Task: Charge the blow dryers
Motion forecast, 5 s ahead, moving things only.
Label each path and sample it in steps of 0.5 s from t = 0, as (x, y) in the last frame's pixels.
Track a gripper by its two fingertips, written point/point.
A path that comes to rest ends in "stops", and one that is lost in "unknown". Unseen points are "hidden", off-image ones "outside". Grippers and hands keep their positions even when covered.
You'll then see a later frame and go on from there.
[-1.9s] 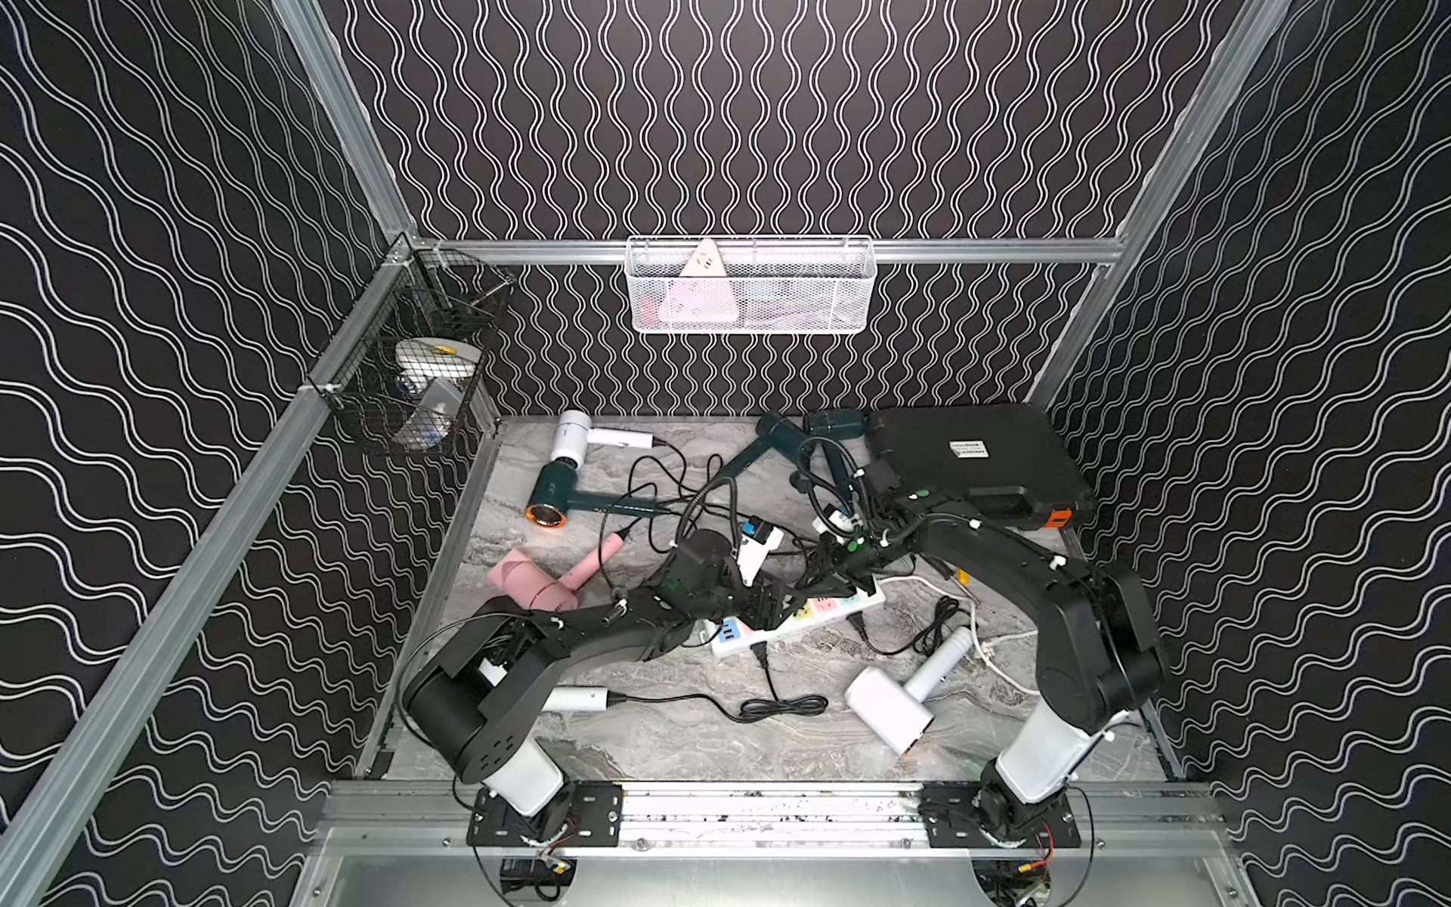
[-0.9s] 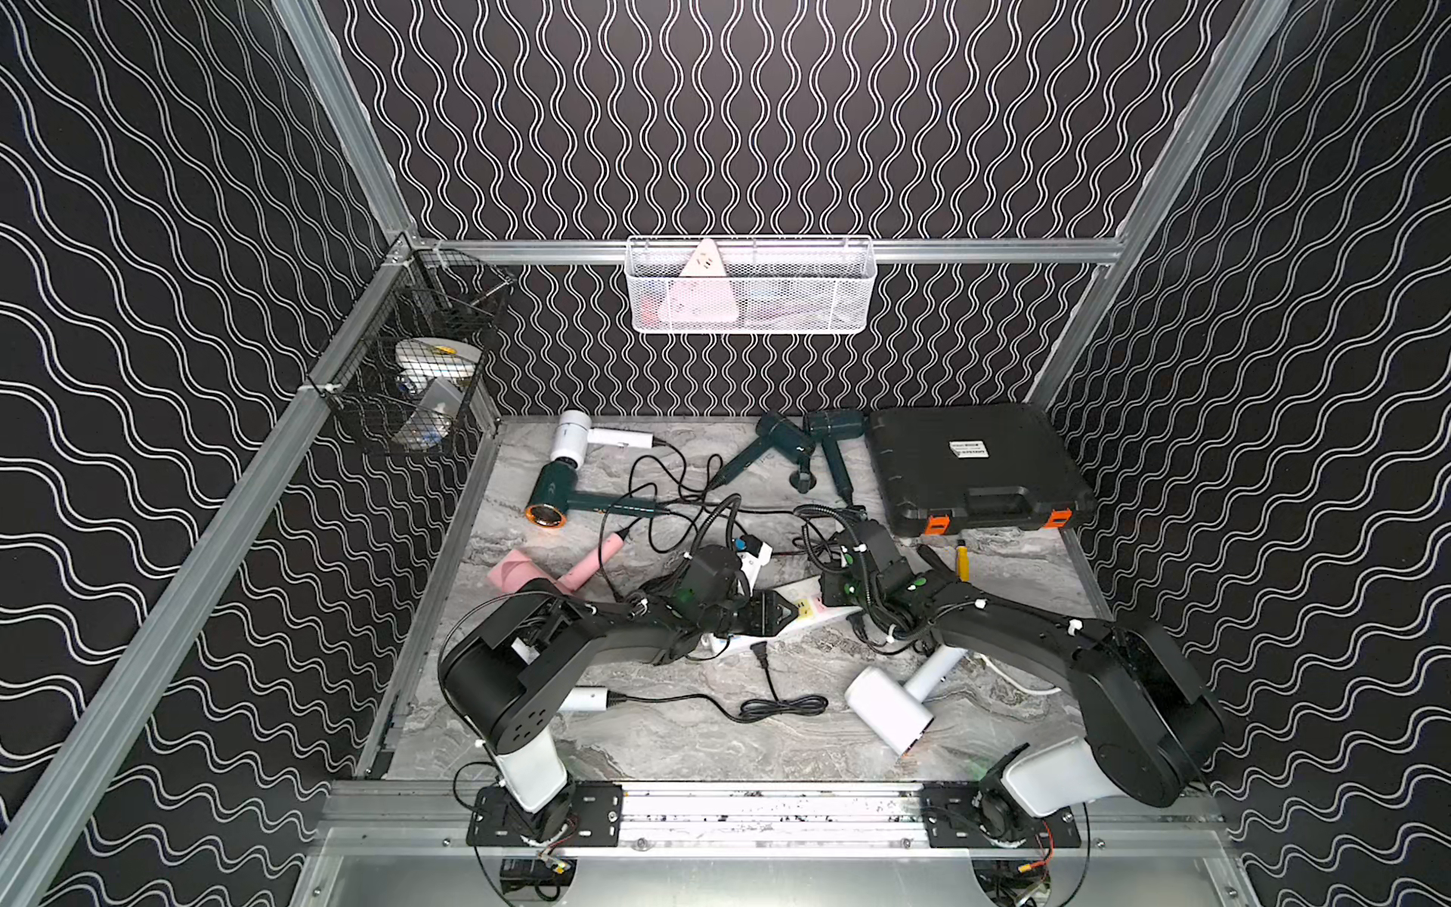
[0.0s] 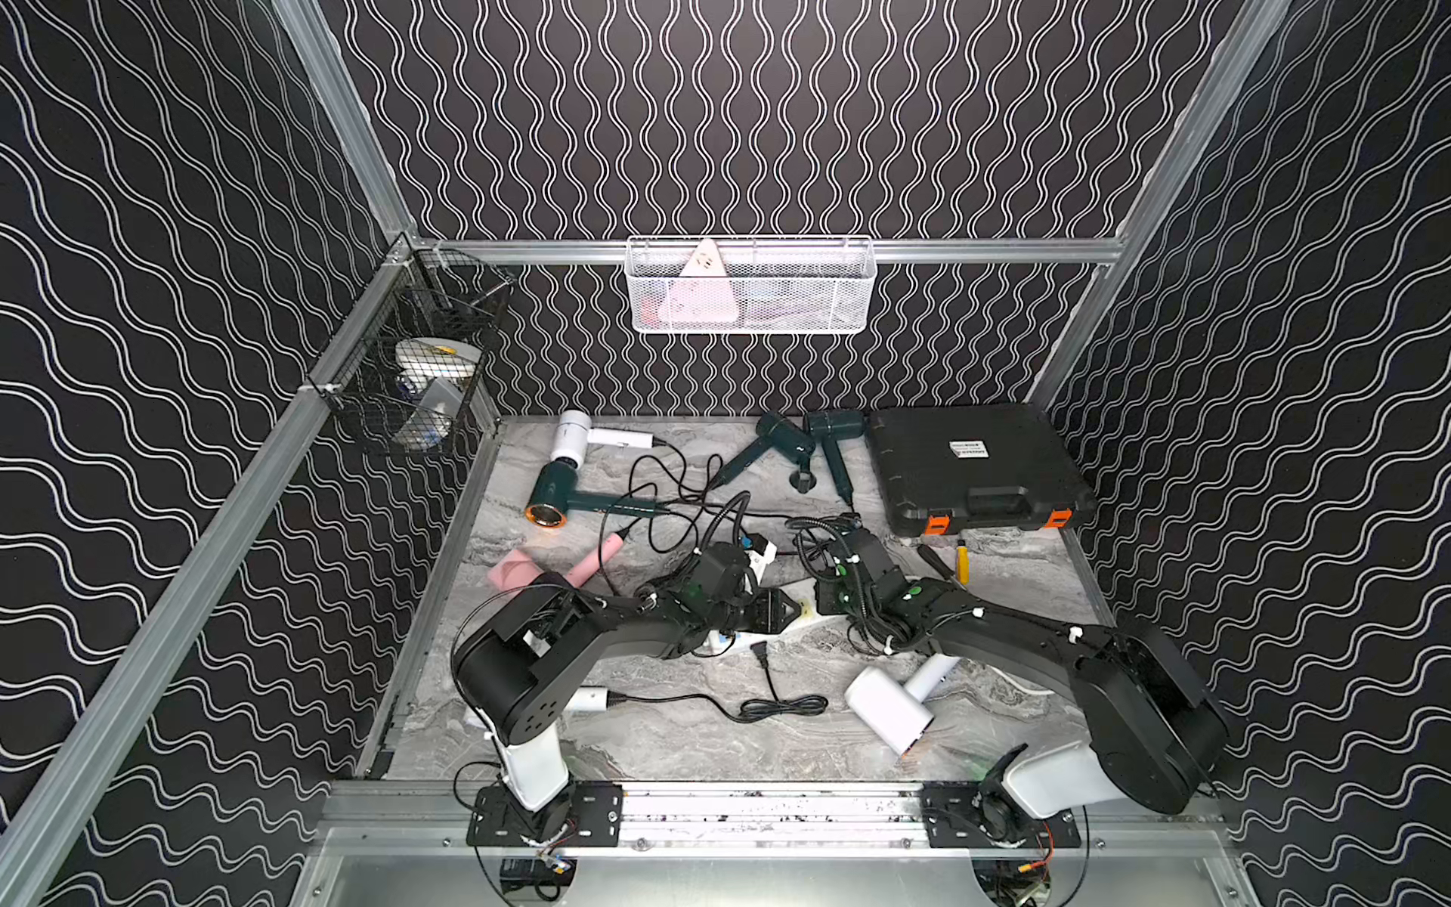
black power plug: hidden hidden hidden hidden hidden hidden hidden (639, 619) (639, 619) (646, 613) (674, 614)
robot's left gripper: (784, 610)/(800, 611) (783, 610)/(799, 611) (782, 609)/(798, 611) (780, 609)/(797, 610) (776, 604)/(795, 606) (743, 580)/(781, 588) (653, 562)/(707, 558) (613, 580)/(658, 558) stops
robot's right gripper: (821, 581)/(828, 581) (818, 585)/(824, 585) (824, 587)/(830, 587) (825, 596)/(831, 596) (817, 588)/(823, 588) (810, 579)/(836, 579) (772, 580)/(809, 578) (724, 588)/(756, 588) (682, 580)/(707, 584) (675, 554)/(689, 558) (717, 532)/(732, 535)

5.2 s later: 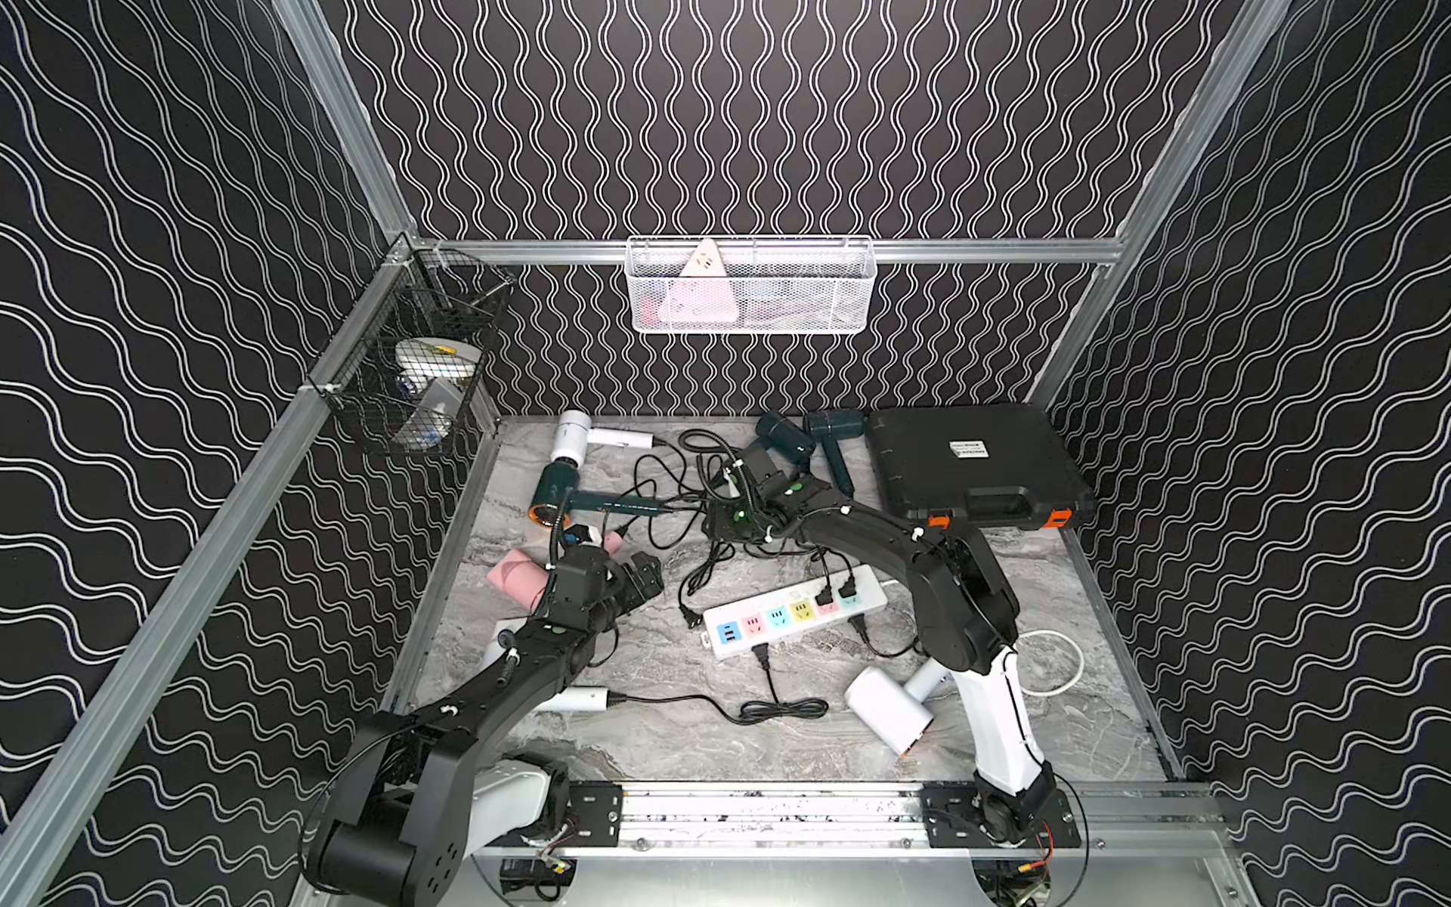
green dryer with orange nozzle: (580, 497) (580, 497) (580, 497) (580, 492) (612, 497) stops
black power plug: (692, 617) (692, 617) (680, 610) (682, 556) (710, 528) (717, 556) (712, 576) (725, 582) (739, 585) stops
robot's left gripper: (614, 585)/(658, 561) (612, 587)/(655, 561) (613, 585)/(656, 560) (623, 579)/(664, 556) (667, 567)/(701, 555) (692, 556)/(724, 555) (708, 558)/(719, 558) (717, 558)/(719, 558) (734, 563)/(736, 563) stops
robot's right gripper: (703, 528)/(727, 530) (681, 574)/(707, 577) (686, 571)/(690, 571) (702, 519)/(703, 520) (727, 483)/(728, 485) (728, 509)/(729, 511) (724, 533)/(725, 534) (723, 538)/(740, 546) (728, 580)/(744, 574) (729, 589)/(744, 583) (734, 593)/(742, 589)

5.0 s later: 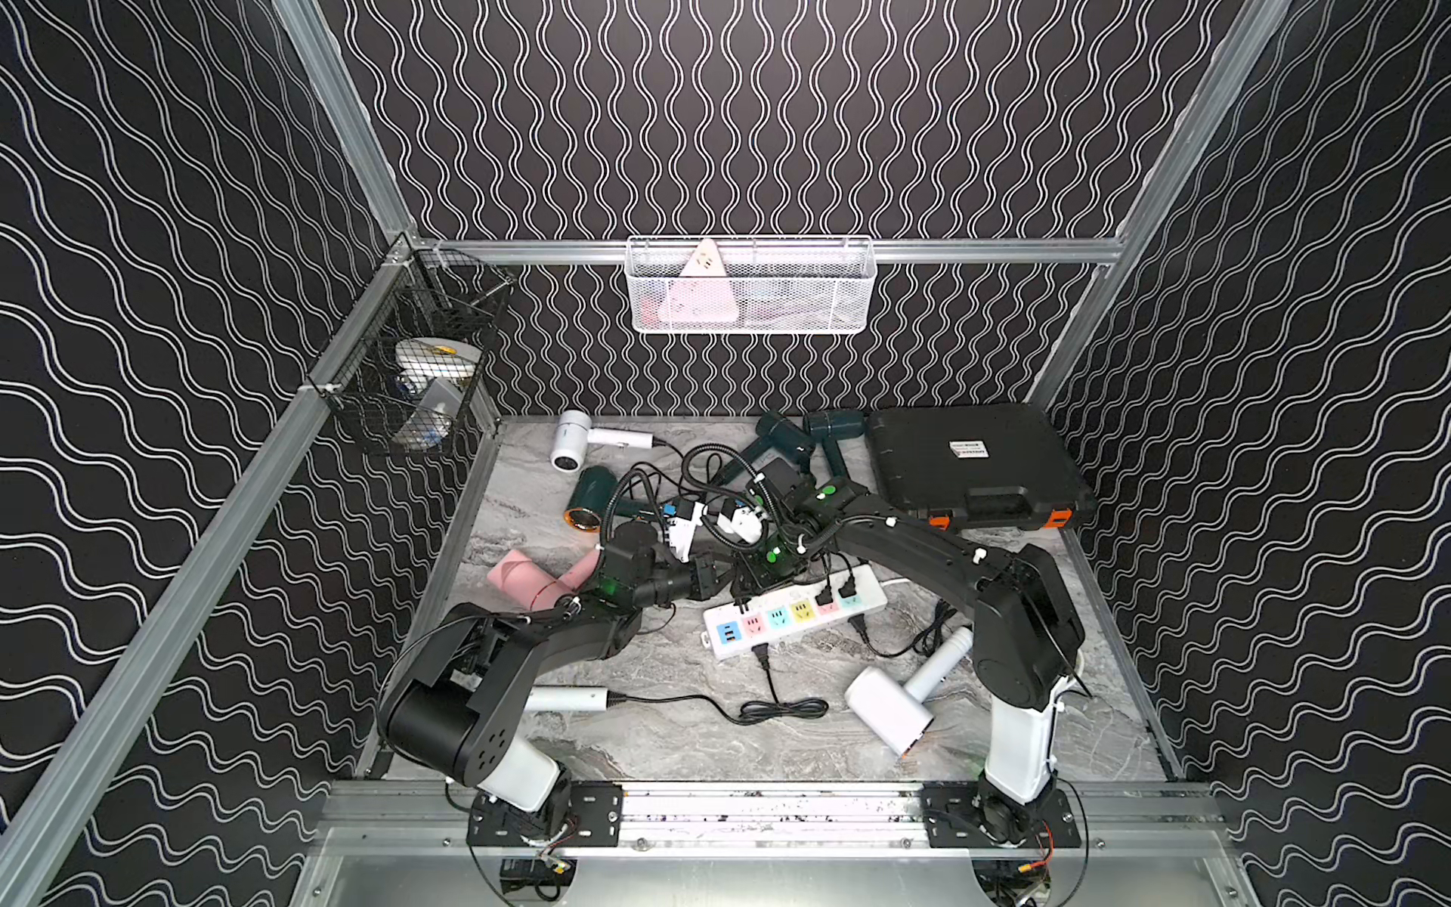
black power plug: (744, 592) (771, 594) (799, 596) (802, 600) (799, 605) (798, 605) (798, 605) (798, 605) hidden hidden hidden
robot's left gripper: (743, 564)/(745, 564) (726, 557)/(750, 559) (693, 557)/(732, 555) (685, 557)/(725, 554) (683, 558)/(724, 554) (683, 556)/(724, 553) (682, 556)/(723, 553) (682, 556)/(723, 553) (681, 556)/(722, 553) (695, 562)/(736, 561) (743, 666)/(770, 670)
robot's right gripper: (734, 593)/(742, 589) (746, 594)/(752, 592) (791, 580)/(798, 579) (797, 584)/(804, 582) (794, 588)/(801, 587) (798, 592)/(805, 592) (798, 595)/(805, 594) stops

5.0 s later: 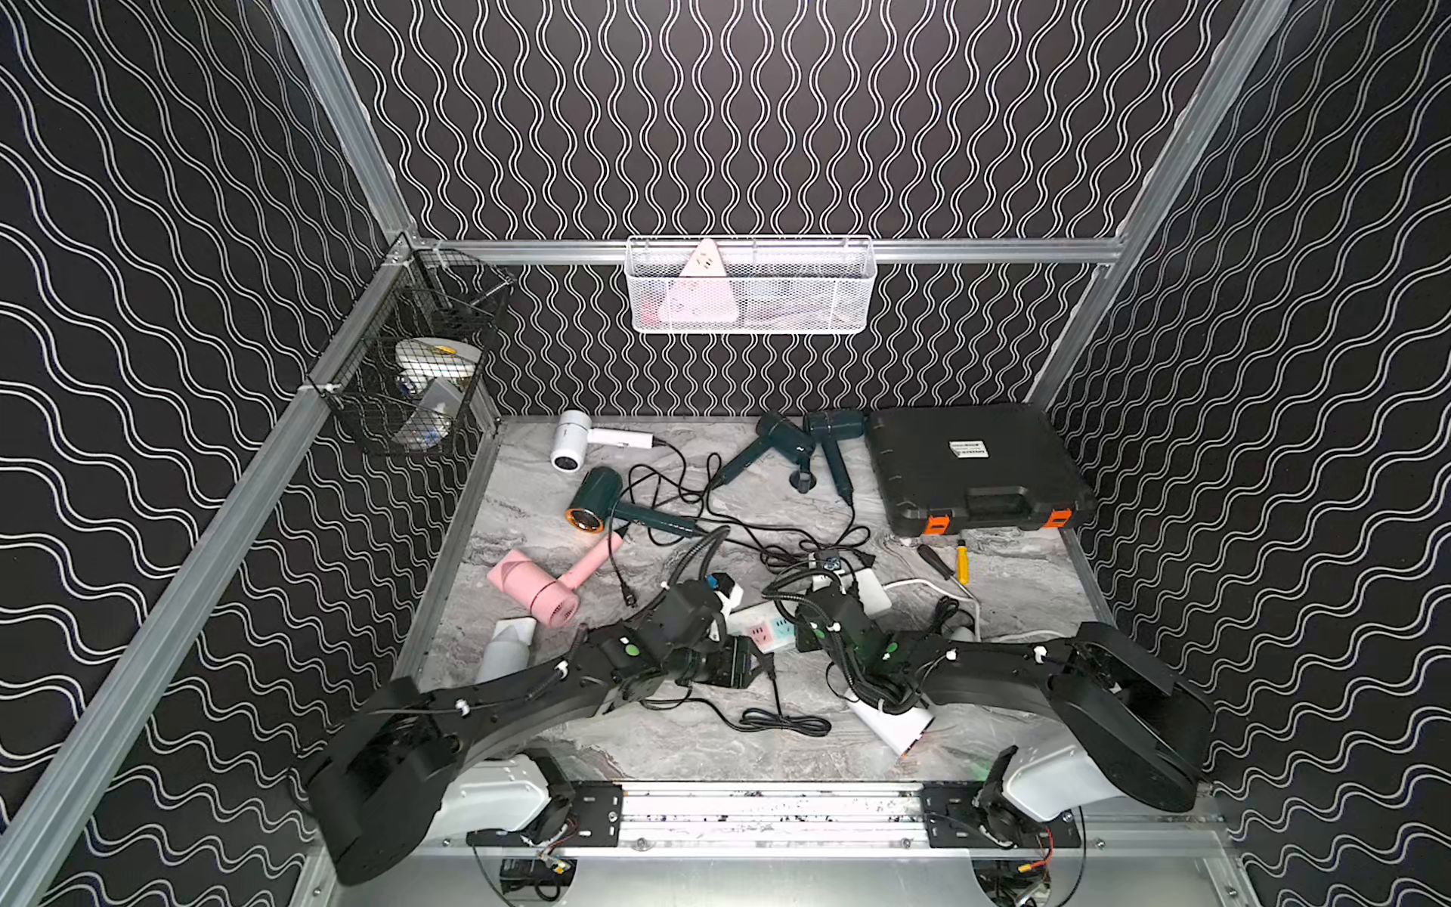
white blow dryer: (905, 698) (903, 705) (899, 717) (896, 727) stops
robot's left gripper: (740, 661)/(767, 665) (750, 674)/(774, 676) (747, 668)/(771, 669) (743, 659)/(767, 659) (733, 651)/(757, 650) (732, 631)/(758, 630) (676, 590)/(720, 585) (598, 576)/(652, 557) (595, 560)/(636, 545) (599, 566)/(633, 554) (617, 554)/(625, 550)
robot's right gripper: (802, 603)/(809, 602) (802, 611)/(809, 609) (803, 616)/(811, 614) (799, 619)/(806, 618) (795, 613)/(802, 612) (792, 604)/(799, 604) (774, 611)/(805, 605) (769, 594)/(815, 587) (822, 576)/(870, 588) (855, 562)/(900, 581) (858, 565)/(902, 587)

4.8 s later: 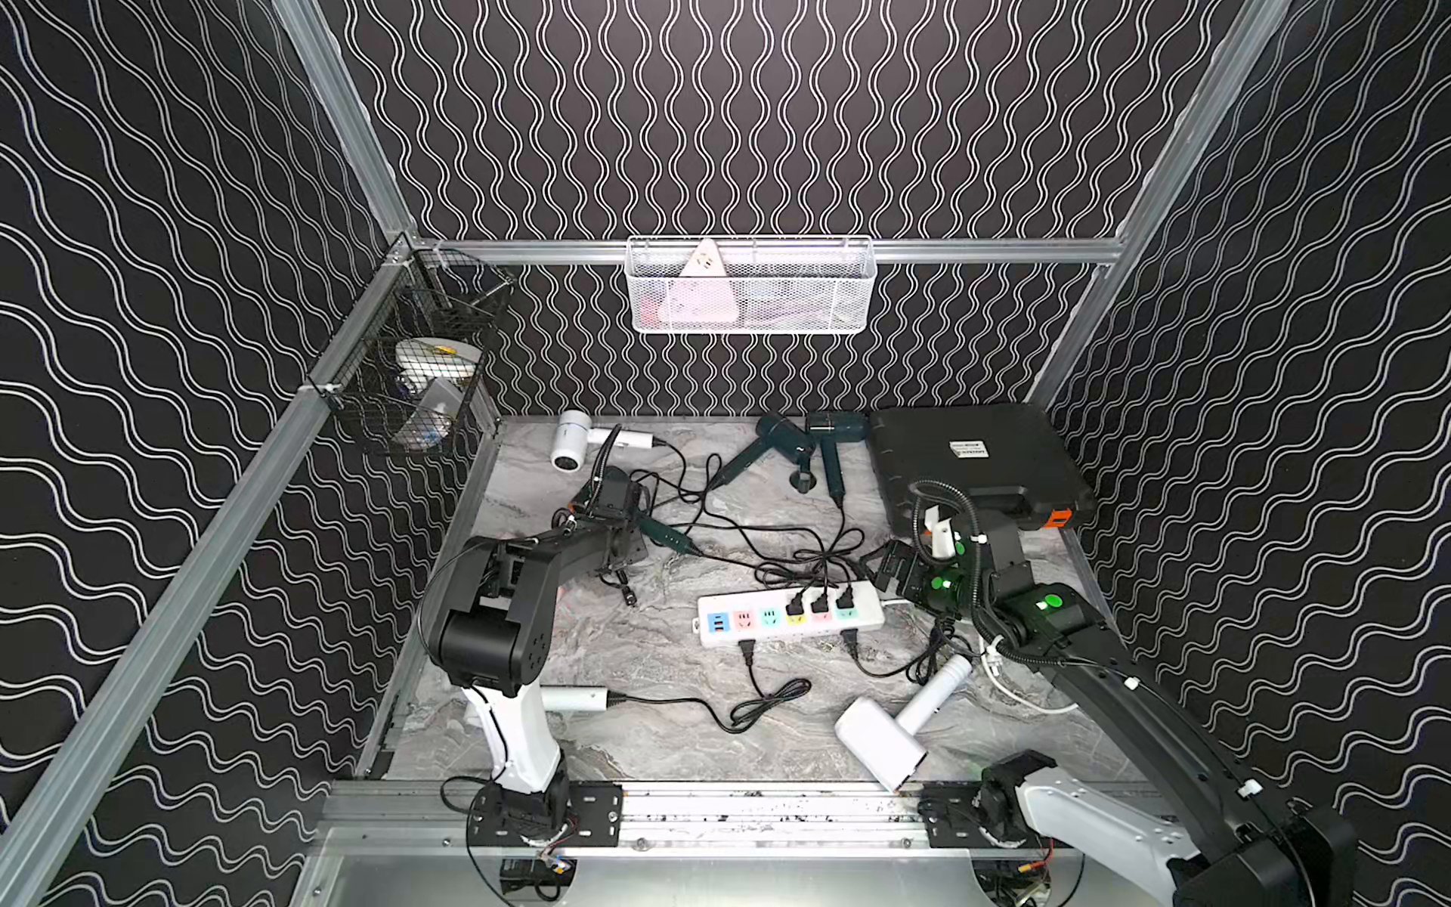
black power plug: (628, 596) (655, 588) (683, 584) (711, 587) (725, 590) (718, 592) (717, 590) (730, 593) (753, 601) (764, 605) hidden
robot's left gripper: (605, 558)/(629, 549) (630, 544)/(633, 543) (711, 519)/(714, 519) (753, 525)/(755, 525) (747, 529)/(750, 529) (743, 530)/(746, 530) (741, 531)/(744, 532) (742, 533)/(748, 534) (691, 542)/(742, 541) (646, 573)/(691, 556) (630, 580)/(672, 556)
robot's right gripper: (860, 563)/(905, 584) (851, 568)/(894, 588) (828, 569)/(854, 580) (779, 577)/(794, 584) (746, 581)/(761, 586) (730, 575)/(748, 581) (722, 578)/(730, 581) (727, 576)/(730, 577) (756, 597)/(759, 597) (765, 596)/(769, 596) (768, 597)/(772, 597)

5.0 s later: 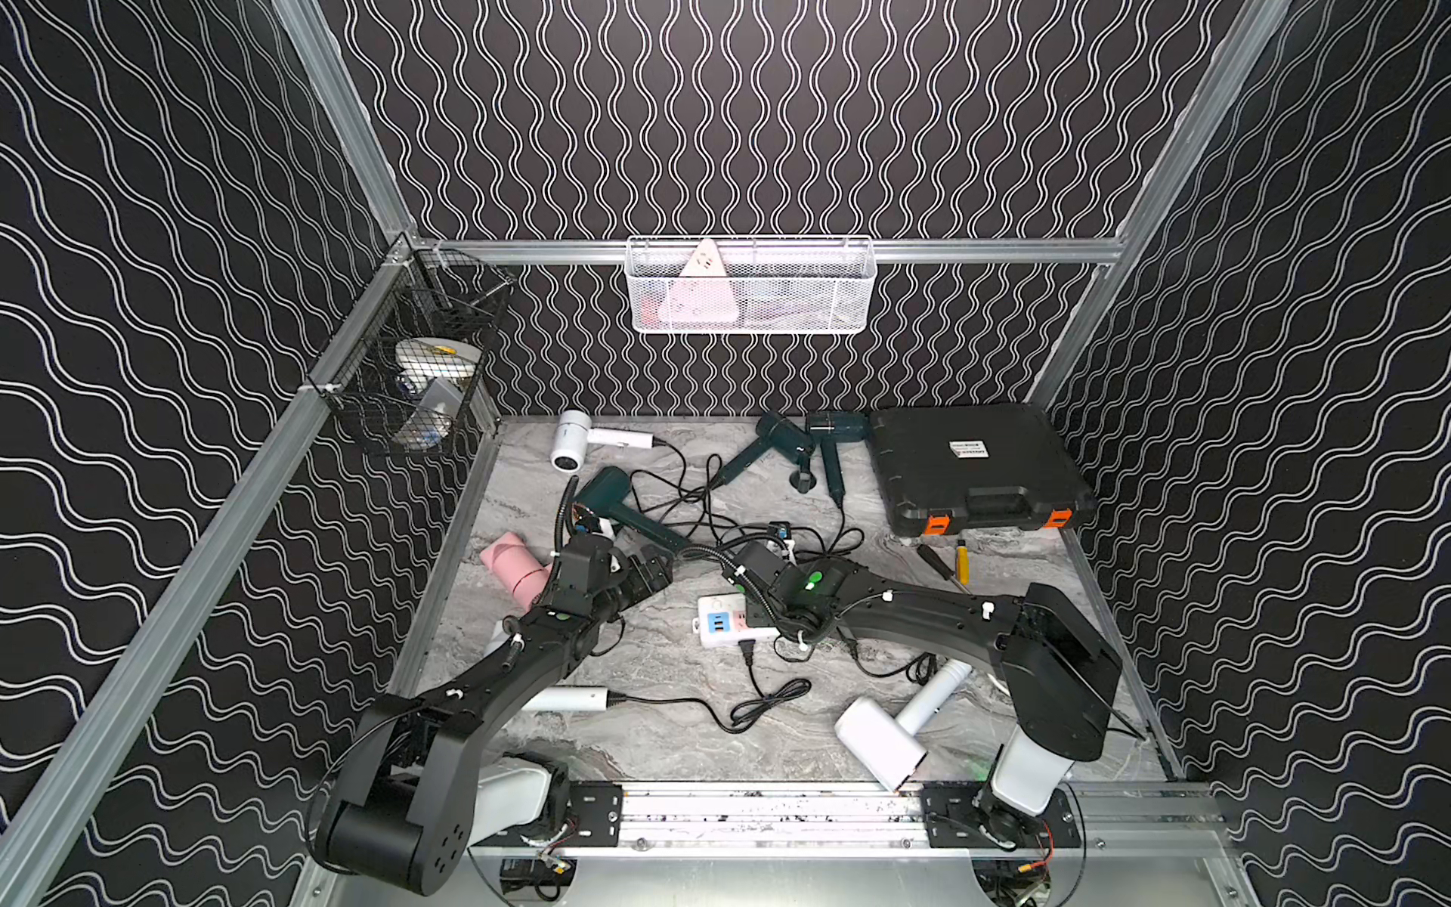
robot's left gripper: (629, 580)/(670, 556) (626, 580)/(667, 555) (625, 580)/(666, 555) (625, 579)/(666, 554) (625, 578)/(666, 554) (624, 578)/(665, 554) (628, 578)/(669, 555) (654, 570)/(698, 555) (673, 564)/(719, 556) (684, 555)/(733, 533) (671, 545)/(715, 510)
robot's right gripper: (768, 598)/(772, 598) (768, 598)/(772, 598) (769, 597)/(773, 597) (769, 596)/(773, 596) (770, 604)/(774, 604) (768, 612)/(772, 612) (763, 607)/(772, 607) (742, 581)/(791, 578) (827, 535)/(882, 544) (886, 513)/(935, 544) (938, 528)/(981, 576)

